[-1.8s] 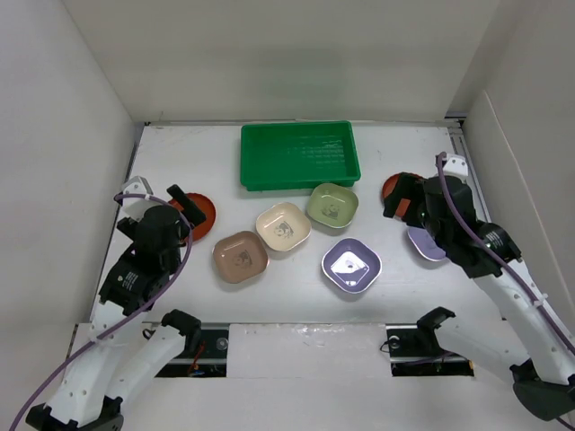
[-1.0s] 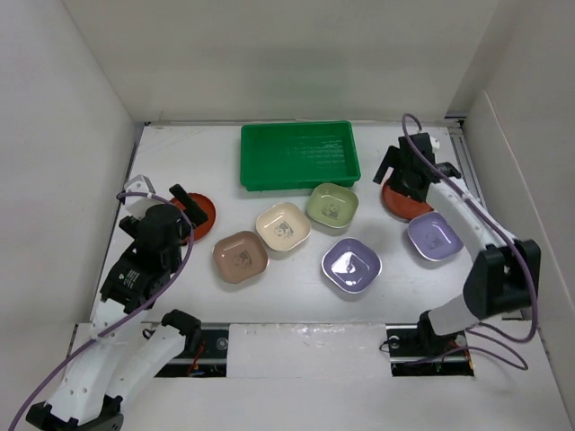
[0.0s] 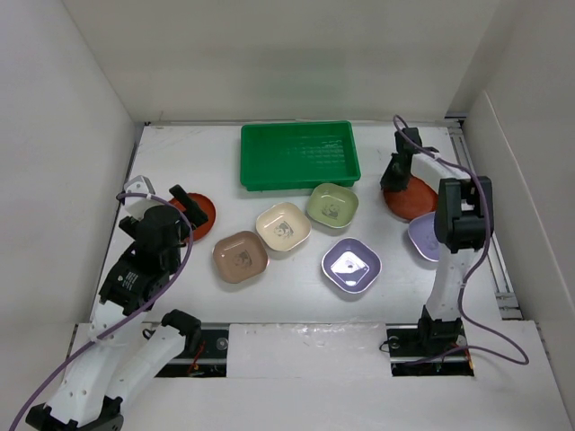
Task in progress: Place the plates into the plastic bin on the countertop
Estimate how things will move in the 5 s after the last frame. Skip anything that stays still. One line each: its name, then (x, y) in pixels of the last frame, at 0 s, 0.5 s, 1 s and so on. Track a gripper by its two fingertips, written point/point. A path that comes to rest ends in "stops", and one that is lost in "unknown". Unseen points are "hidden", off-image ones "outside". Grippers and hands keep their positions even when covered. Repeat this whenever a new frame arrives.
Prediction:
red round plate: (411, 198) (393, 152) (352, 137) (305, 159) stops
red round plate: (189, 217) (189, 217) (189, 217) (189, 217) hidden (189, 217) (190, 210) (187, 172) (225, 88) (298, 129) (305, 154)
robot's left gripper: (162, 221)/(195, 202) (162, 221)/(195, 201) (165, 221)/(198, 202) (166, 221)/(199, 202) (173, 223)/(204, 203) (171, 249)/(183, 219) (180, 243)/(185, 225) (176, 226)/(177, 225) (203, 99)/(204, 99) (290, 152)/(291, 152) (276, 163)/(284, 159)
robot's right gripper: (384, 188)/(389, 190) (393, 163)/(393, 163) (319, 106)/(319, 106) (285, 161)/(285, 161) (267, 153)/(293, 145) (292, 158)/(320, 151) (300, 182)/(326, 173) (319, 174)/(347, 165) (344, 171)/(373, 168) (363, 173)/(393, 172) (359, 182)/(389, 182)

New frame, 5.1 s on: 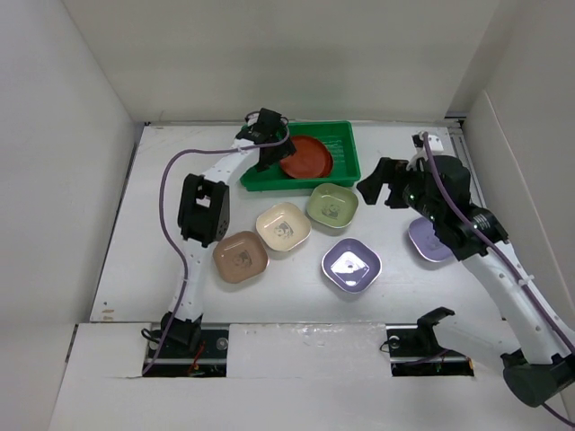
green square plate: (332, 206) (332, 206) (332, 206) (343, 205) (349, 188) (322, 149) (310, 155) stops
cream square plate: (283, 226) (283, 226) (283, 226) (283, 226) (283, 226) (283, 226) (283, 226) (283, 226) (283, 226) (289, 226) (307, 181)
brown square plate: (241, 257) (241, 257) (241, 257) (241, 257) (241, 257) (241, 257) (241, 257) (241, 257) (241, 257) (231, 263) (226, 266)
robot's left gripper: (270, 166)/(291, 154) (263, 125)/(291, 110) (238, 172)/(267, 157) (235, 174)/(263, 159) (225, 179)/(253, 161) (232, 189)/(261, 175) (226, 196)/(256, 183) (196, 197)/(227, 183) (186, 207)/(216, 193) stops
robot's right gripper: (359, 183)/(389, 184) (344, 208)/(370, 213) (347, 217)/(358, 220) (365, 216)/(365, 216) (376, 202)/(376, 202) (339, 149)/(339, 149) (319, 156)/(339, 157) (301, 188)/(327, 185) (297, 229)/(315, 224) (307, 222)/(308, 222) (334, 193)/(335, 193)

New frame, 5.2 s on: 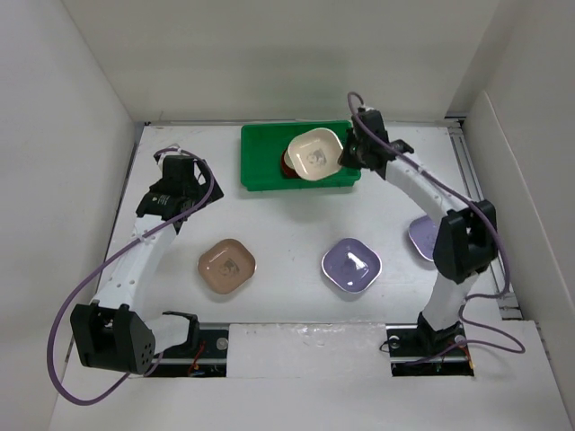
cream square plate: (315, 154) (315, 131) (312, 146) (307, 156) stops
brown square plate: (226, 266) (226, 266) (226, 266) (226, 266) (227, 265) (237, 246) (290, 166) (314, 138) (308, 154) stops
robot's left gripper: (184, 206)/(215, 192) (184, 206)/(215, 192) (184, 208)/(215, 194) (179, 209)/(209, 193) (153, 215)/(179, 192) (156, 213)/(181, 191) (158, 212)/(184, 190) (159, 209)/(185, 187) (165, 209)/(191, 189) (290, 218)/(322, 219) (312, 243)/(334, 245)
robot's right gripper: (340, 161)/(341, 161) (337, 135)/(338, 135) (322, 137)/(343, 133) (277, 175)/(302, 163) (245, 263)/(264, 250) (257, 245)/(257, 245) (344, 133)/(344, 133) (326, 152)/(326, 152) (316, 147)/(338, 160) (357, 142)/(387, 153) (403, 157)/(435, 168)

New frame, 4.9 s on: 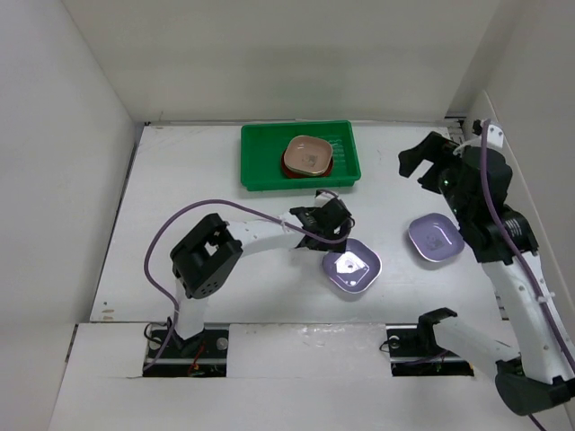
purple square plate: (351, 266) (341, 247) (324, 202) (298, 120) (296, 138) (308, 139) (309, 151) stops
robot's left gripper: (309, 243)/(338, 247) (315, 241)/(316, 241) (306, 191)/(306, 191) (278, 116)/(279, 116) (278, 140)/(279, 140) (291, 149)/(292, 149) (281, 158)/(300, 136) (355, 167)/(388, 162) (386, 217)/(414, 225) (396, 224)/(417, 230) (405, 224)/(406, 224)
robot's right gripper: (402, 153)/(434, 165) (395, 166)/(426, 174) (402, 165)/(433, 174) (391, 171)/(420, 178) (385, 176)/(413, 183) (384, 177)/(412, 184) (385, 178)/(413, 184) (407, 173)/(437, 181) (433, 184)/(464, 193) (427, 189)/(458, 197) (424, 194)/(455, 201)

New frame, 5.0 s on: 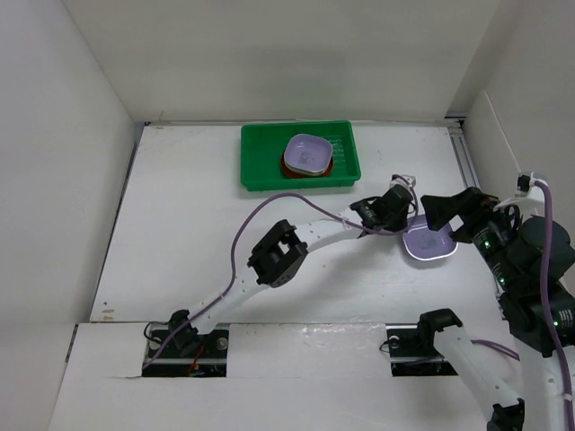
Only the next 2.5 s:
purple square plate: (429, 237) (387, 191) (304, 110) (305, 136) (308, 150) (308, 152)
robot's left gripper: (405, 224)/(406, 224) (374, 186)/(375, 186) (276, 119)/(276, 119) (278, 152)/(282, 149) (274, 146)/(303, 130) (179, 201)/(213, 184)
robot's right gripper: (424, 194)/(455, 201) (418, 196)/(448, 202) (402, 194)/(430, 202) (402, 194)/(431, 202) (403, 194)/(432, 201) (427, 197)/(461, 198)

